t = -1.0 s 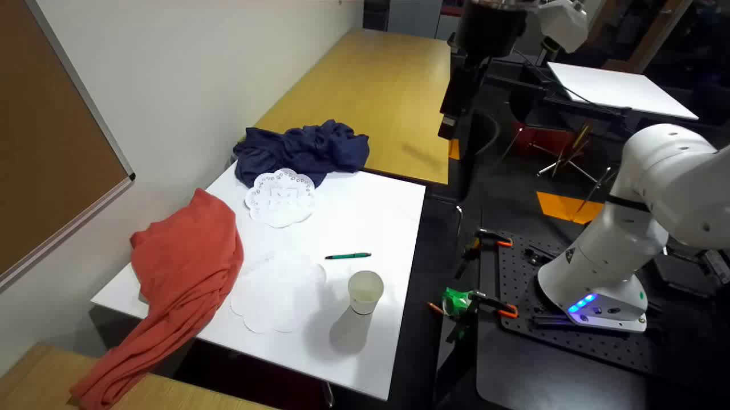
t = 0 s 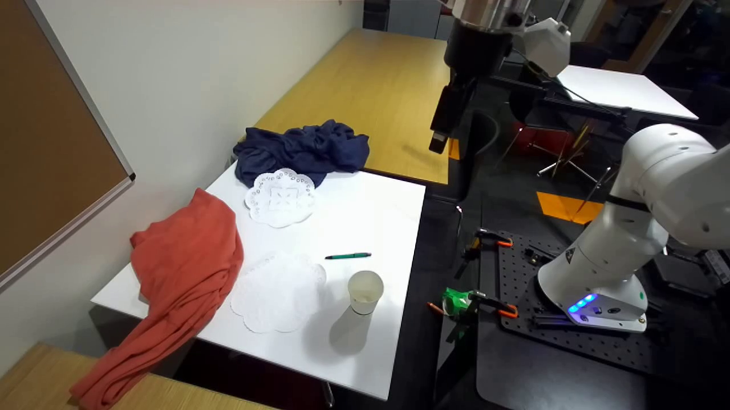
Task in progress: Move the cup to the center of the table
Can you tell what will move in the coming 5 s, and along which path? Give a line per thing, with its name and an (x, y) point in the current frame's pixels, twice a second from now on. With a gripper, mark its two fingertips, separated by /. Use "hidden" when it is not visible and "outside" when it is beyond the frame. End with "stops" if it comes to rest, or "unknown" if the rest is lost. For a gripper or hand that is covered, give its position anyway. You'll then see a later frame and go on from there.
gripper: (450, 125)/(436, 148) (422, 161)/(408, 187) (400, 195)/(387, 223) (392, 223)/(380, 252) (389, 231)/(378, 261) (382, 238)/(370, 266) (381, 252)/(367, 278) (380, 260)/(366, 286) (373, 273)/(364, 290) (366, 282)/(366, 284) (362, 274)/(361, 275)

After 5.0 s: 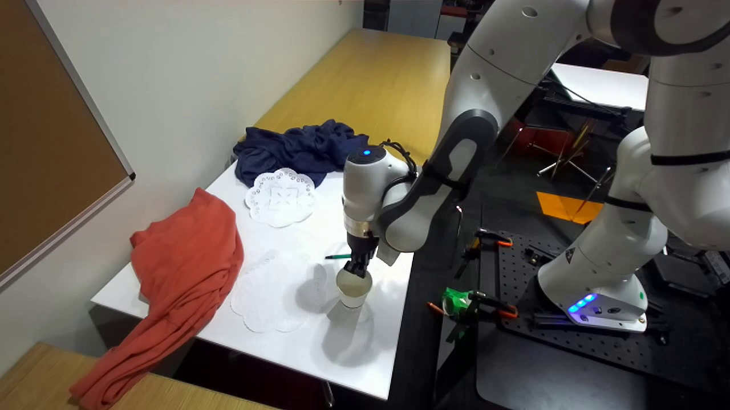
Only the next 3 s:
white paper cup: (354, 286) (335, 248) (319, 210) (308, 206) (304, 215) (304, 224) (306, 224)
gripper: (362, 274)/(361, 275) (347, 239)/(346, 239) (333, 203)/(332, 203) (323, 194)/(322, 194) (317, 207)/(316, 208) (319, 216)/(315, 218) (324, 210)/(304, 216)

